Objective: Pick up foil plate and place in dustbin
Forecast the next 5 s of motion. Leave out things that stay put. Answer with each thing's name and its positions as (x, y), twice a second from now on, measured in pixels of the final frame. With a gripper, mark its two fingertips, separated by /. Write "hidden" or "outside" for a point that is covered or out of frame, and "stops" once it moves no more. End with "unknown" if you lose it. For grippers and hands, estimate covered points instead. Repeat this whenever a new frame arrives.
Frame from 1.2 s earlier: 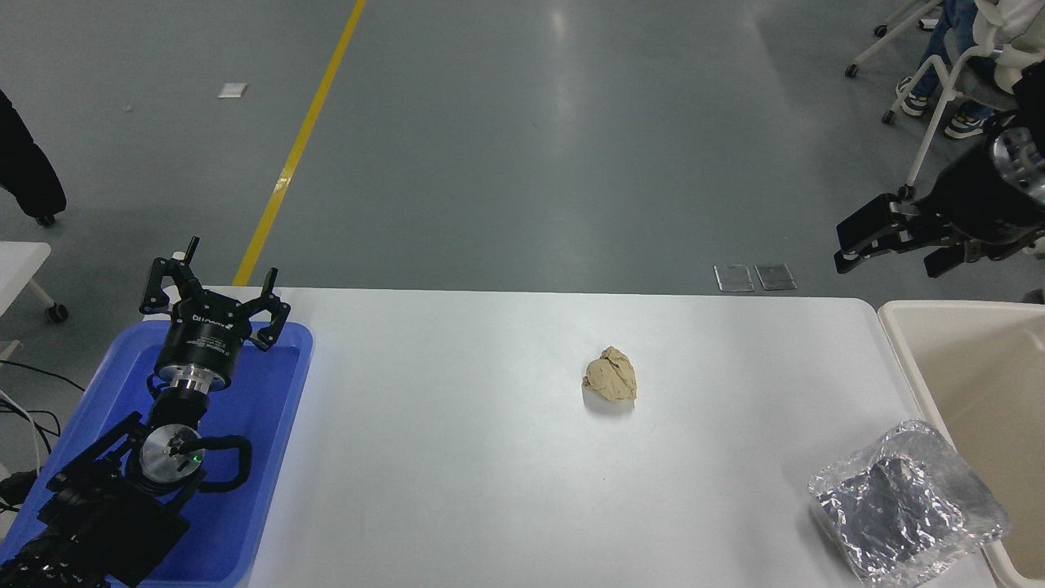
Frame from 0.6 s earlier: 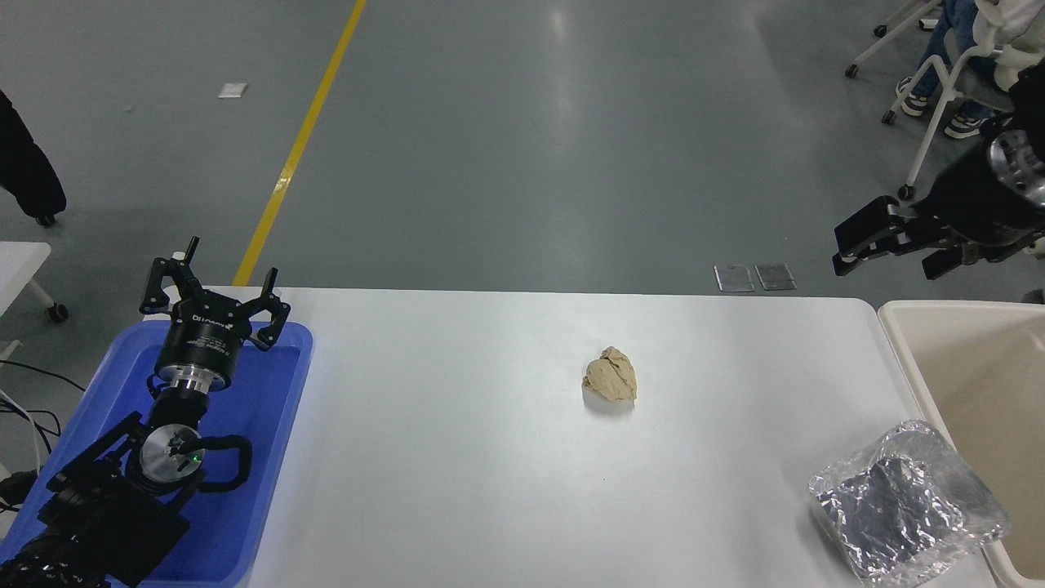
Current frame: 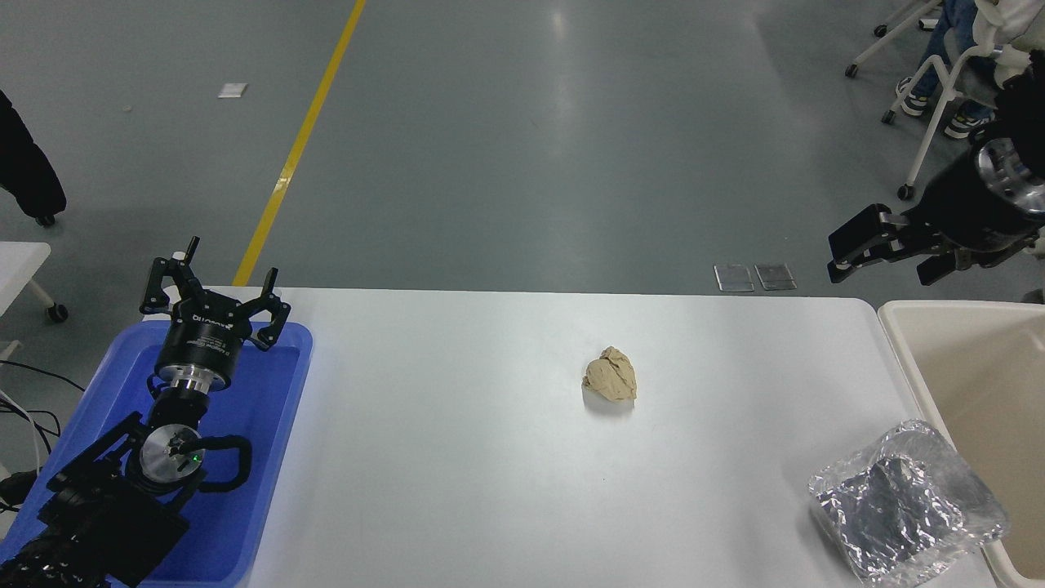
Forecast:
crumpled foil plate: (908, 503) (908, 503) (908, 503) (908, 503) (908, 503) (908, 503) (908, 503) (908, 503) (906, 508) (903, 514) (893, 433)
robot's right gripper: (841, 275)/(925, 277) (835, 275)/(919, 278) (871, 264)/(957, 277) (931, 330)/(1021, 344) (965, 448)/outside (925, 512)/(1007, 556) (929, 535)/(1008, 582) (930, 543)/(988, 580) (943, 562)/(948, 566) (940, 551)/(940, 551) (933, 446)/(933, 446)

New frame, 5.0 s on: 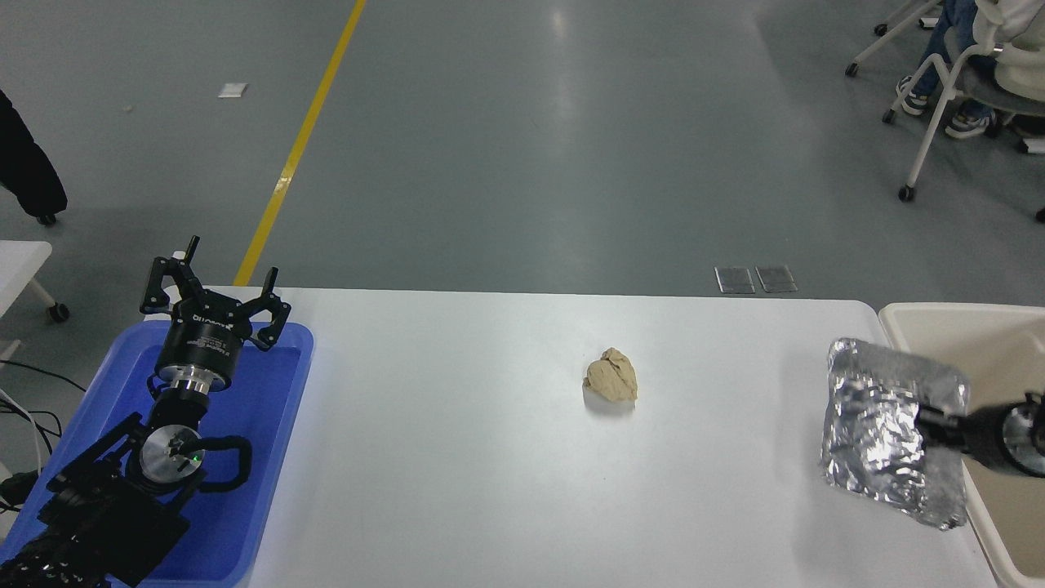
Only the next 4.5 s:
crumpled foil plate: (893, 431) (917, 334) (973, 236) (997, 231) (1033, 270) (1019, 339) (1021, 408) (1029, 451) hidden hidden
robot's right gripper: (933, 444)/(933, 444) (966, 328)/(966, 328) (1038, 248)/(1038, 248) outside outside outside outside outside (1006, 287)/outside (852, 177)/(921, 201)

